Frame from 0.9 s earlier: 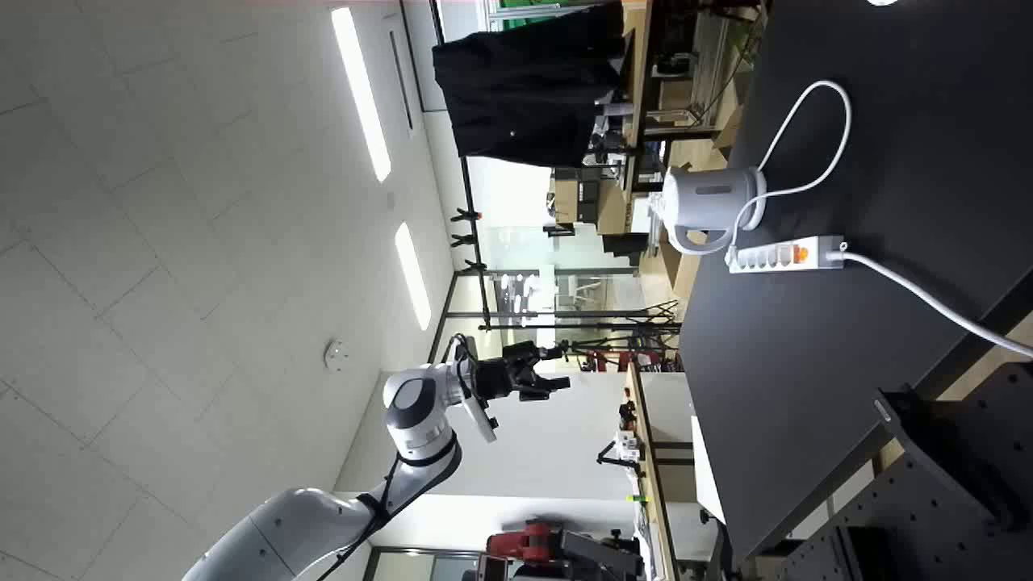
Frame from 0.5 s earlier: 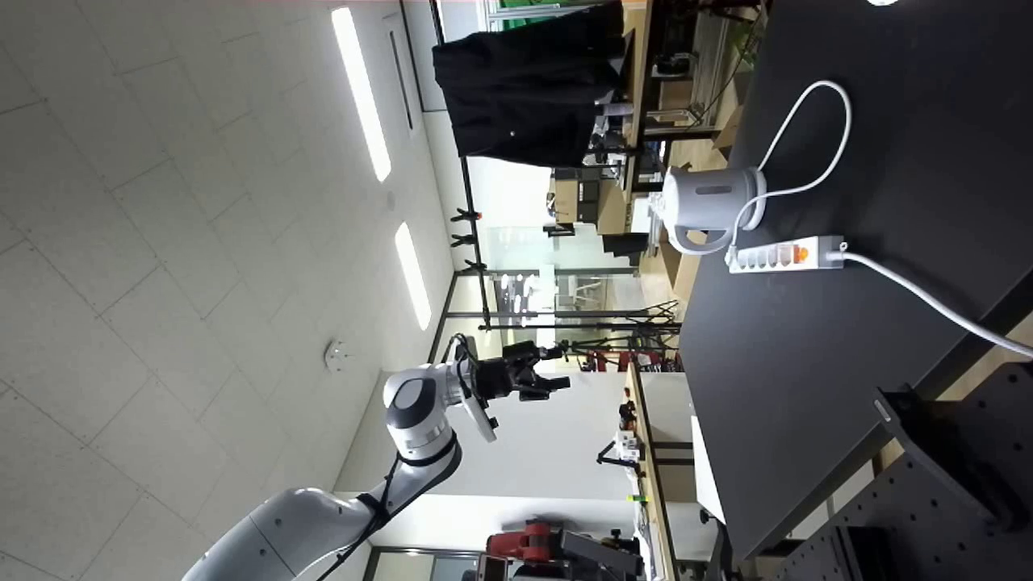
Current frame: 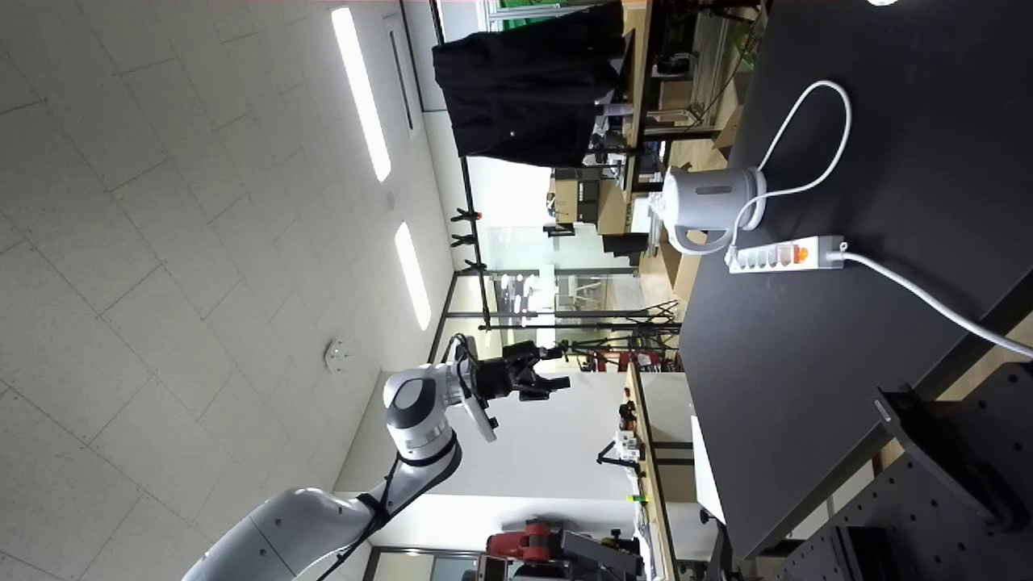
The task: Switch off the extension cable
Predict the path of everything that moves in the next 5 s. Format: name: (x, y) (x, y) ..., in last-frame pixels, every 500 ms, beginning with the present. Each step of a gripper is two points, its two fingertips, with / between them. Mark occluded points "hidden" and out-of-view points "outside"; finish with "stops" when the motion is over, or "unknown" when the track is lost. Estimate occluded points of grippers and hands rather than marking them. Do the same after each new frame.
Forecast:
gripper: (561, 353)/(569, 381) (583, 324)/(583, 350) (643, 291)/(636, 301) (668, 290)/(668, 290) (668, 290)/(667, 290) (678, 266)/(678, 266) (733, 247)/(733, 247) (756, 243)/(756, 243) (777, 248)/(776, 248) (787, 247)/(787, 247) (796, 247)/(796, 247)

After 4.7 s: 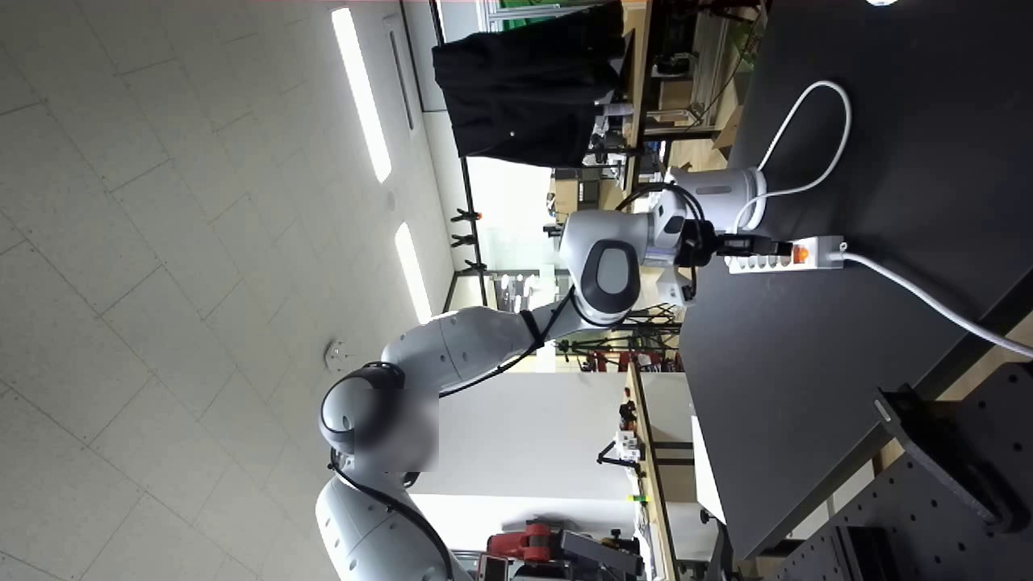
gripper: (792, 247)/(792, 248) (799, 248)/(799, 248) (801, 249)/(801, 249) (802, 251)/(801, 251) (803, 252)/(803, 252) (803, 252)/(803, 252) (801, 252)/(800, 252) (797, 257)/(797, 257) (800, 253)/(799, 253) (800, 255)/(800, 255) (751, 262)/(751, 262)

